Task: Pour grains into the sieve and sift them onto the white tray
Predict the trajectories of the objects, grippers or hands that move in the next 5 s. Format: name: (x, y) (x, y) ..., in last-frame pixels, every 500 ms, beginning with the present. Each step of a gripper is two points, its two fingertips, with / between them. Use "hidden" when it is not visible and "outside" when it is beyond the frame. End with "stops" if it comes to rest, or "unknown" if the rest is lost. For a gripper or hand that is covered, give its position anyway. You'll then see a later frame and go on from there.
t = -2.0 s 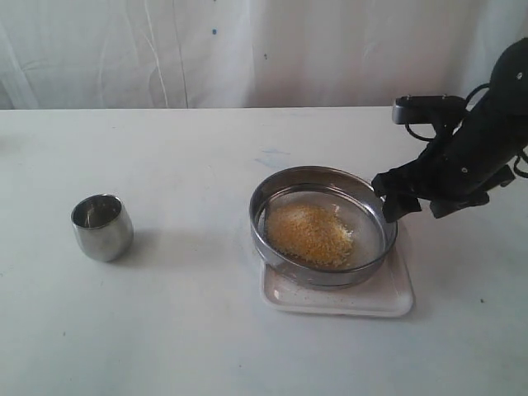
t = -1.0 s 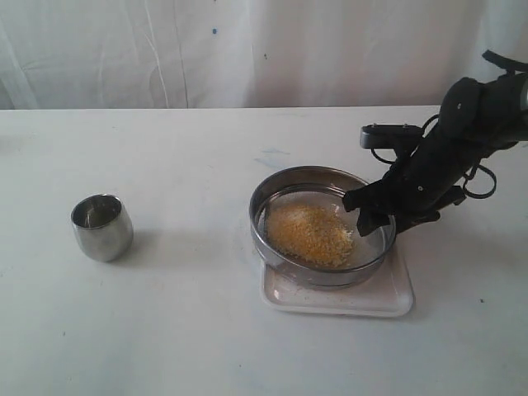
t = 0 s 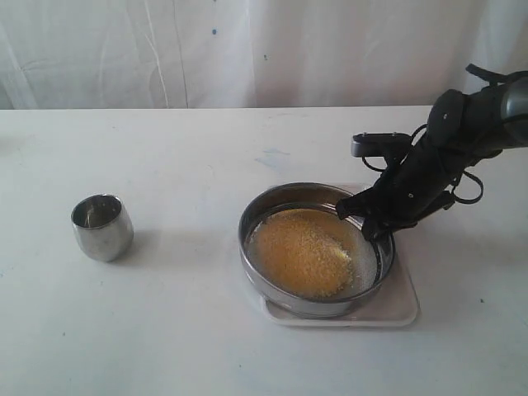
round metal sieve: (317, 250) (316, 246) (346, 218) (351, 214) (351, 209) (349, 204) (346, 198) (353, 233) (353, 223) (361, 203) (349, 192)
robot's right gripper: (366, 238)/(371, 237) (366, 232)/(371, 231) (395, 207)/(400, 206) (394, 201)/(400, 201) (395, 212)/(401, 212) (404, 199)/(409, 198) (395, 196)/(400, 196) (405, 212)/(411, 212) (403, 213)/(408, 213) (410, 197)/(413, 197) (407, 174)/(410, 174)

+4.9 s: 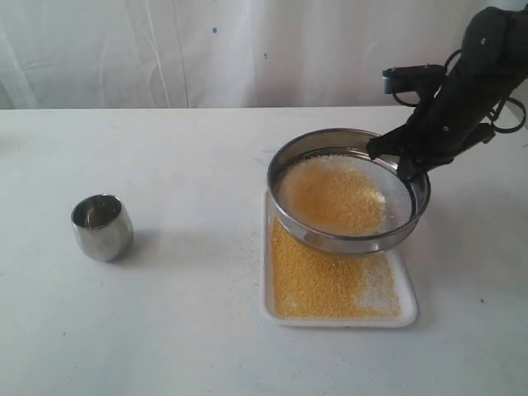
round metal sieve: (349, 191) (347, 196) (349, 199) (345, 204) (341, 194) (343, 196) (350, 200) (345, 196) (342, 191) (346, 186) (337, 192)
robot's right gripper: (403, 178)/(406, 177) (401, 183)/(404, 183) (395, 191)/(398, 191) (399, 188)/(402, 187) (390, 191)/(393, 191) (399, 197)/(402, 197) (401, 196)/(404, 195) (398, 188)/(401, 187) (387, 182)/(390, 181) (398, 187)/(401, 187) (398, 199)/(401, 199)

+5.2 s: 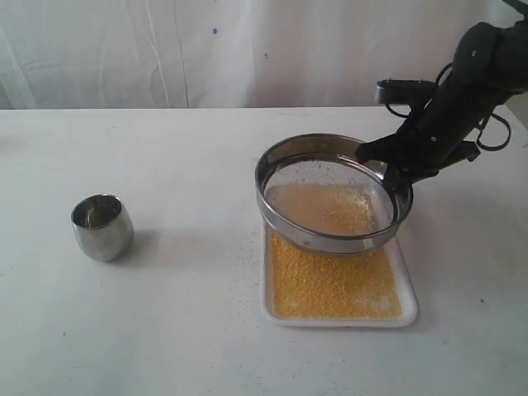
round metal sieve: (334, 194) (338, 196) (331, 209) (327, 200) (319, 192) (330, 195) (339, 208) (336, 198) (335, 180) (338, 178) (342, 191)
robot's right gripper: (387, 189)/(389, 189) (386, 191)/(389, 191) (385, 195)/(387, 194) (381, 190)/(384, 189) (370, 189)/(373, 189) (379, 188)/(381, 187) (379, 179)/(381, 178) (382, 176)/(385, 175) (384, 173)/(386, 173) (392, 177)/(395, 177) (401, 184)/(404, 183)

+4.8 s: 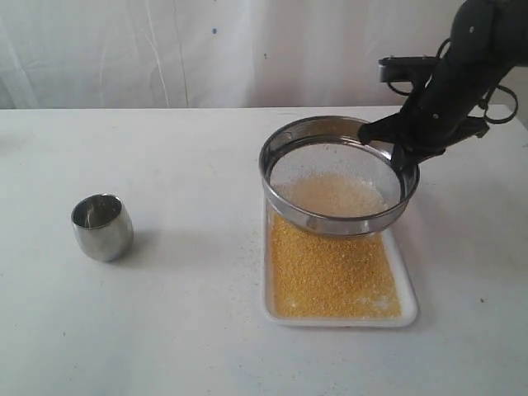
round metal sieve: (339, 177) (347, 212) (340, 221) (332, 210) (331, 199) (332, 190) (334, 182) (329, 171) (327, 181) (327, 206) (327, 218)
robot's right gripper: (393, 170)/(396, 170) (384, 198)/(387, 198) (392, 203)/(395, 203) (397, 198)/(400, 198) (385, 189)/(387, 188) (375, 182)/(378, 182) (384, 173)/(387, 172) (373, 177)/(376, 176) (372, 185)/(375, 185) (376, 188)/(379, 187) (377, 206)/(380, 206)

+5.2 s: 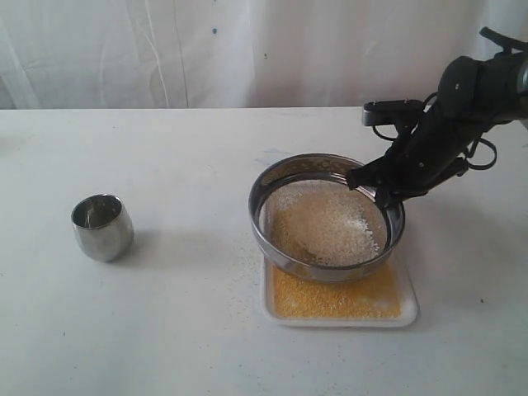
round metal sieve: (327, 218) (333, 224) (332, 232) stops
robot's right gripper: (379, 205)/(382, 205) (386, 209)/(389, 208) (385, 218)/(388, 218) (373, 183)/(412, 177) outside outside outside outside stops

